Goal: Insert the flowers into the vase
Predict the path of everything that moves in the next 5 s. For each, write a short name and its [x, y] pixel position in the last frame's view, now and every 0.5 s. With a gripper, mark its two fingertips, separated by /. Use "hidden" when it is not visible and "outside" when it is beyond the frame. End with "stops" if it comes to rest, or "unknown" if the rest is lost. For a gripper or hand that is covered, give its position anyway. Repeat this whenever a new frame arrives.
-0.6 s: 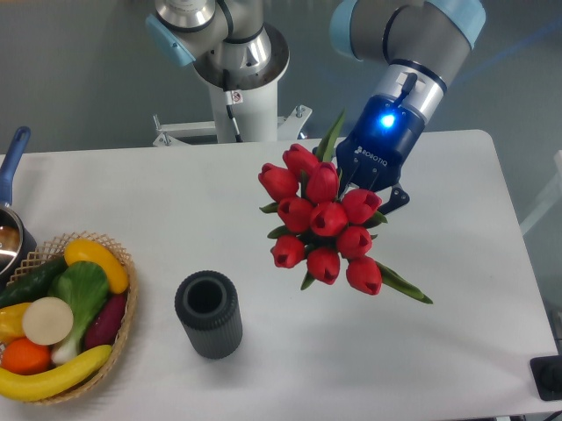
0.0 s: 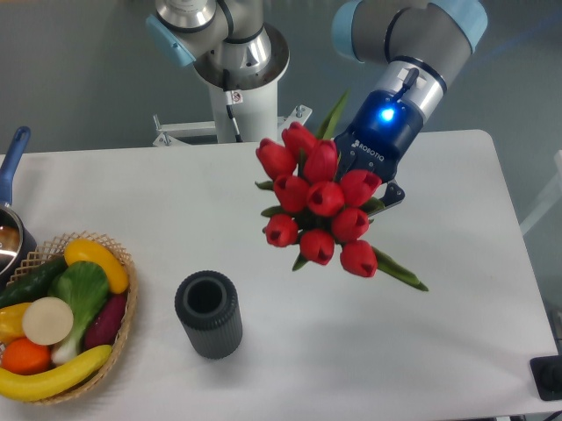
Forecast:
red tulip bouquet: [321, 203] [273, 195] [226, 193] [196, 204] [190, 215] [192, 229] [198, 247] [204, 270] [203, 273] [202, 277] [197, 286]
gripper: [320, 235]/[308, 227] [301, 236]/[290, 228] [223, 242]/[215, 232] [189, 259]/[183, 249] [189, 260]/[184, 252] [189, 269]/[185, 261] [194, 281]/[189, 273] [200, 294]/[195, 287] [200, 296]/[195, 288] [202, 301]/[196, 291] [210, 310]/[193, 282]

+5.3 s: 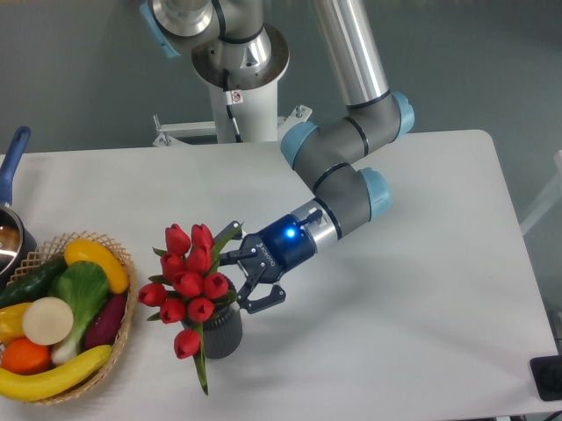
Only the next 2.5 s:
red tulip bouquet: [191, 291] [185, 286] [180, 281] stops
gripper: [214, 312]/[193, 278] [234, 307]/[202, 261] [316, 276]/[273, 240] [391, 211]/[340, 190] [419, 160]/[375, 134] [443, 120]/[411, 89]

